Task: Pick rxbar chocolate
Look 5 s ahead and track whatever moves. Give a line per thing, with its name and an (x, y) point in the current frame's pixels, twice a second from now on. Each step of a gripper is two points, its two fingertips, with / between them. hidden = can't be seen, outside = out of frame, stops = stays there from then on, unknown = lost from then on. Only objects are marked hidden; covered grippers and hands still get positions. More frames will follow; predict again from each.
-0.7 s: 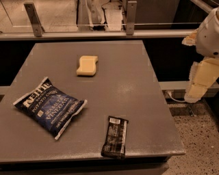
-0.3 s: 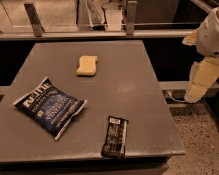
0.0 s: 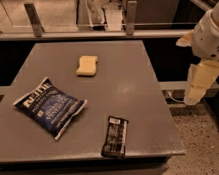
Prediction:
robot gripper with yellow fingers: (177, 44)/(189, 104) (147, 62)/(179, 127) (128, 75)/(175, 140) (116, 83)/(171, 145) (108, 84)/(164, 144) (74, 103)/(138, 144) (69, 108)/(135, 142) (72, 111)/(136, 140) (78, 118)/(136, 137) (89, 127)/(132, 135) (98, 132)/(124, 136)

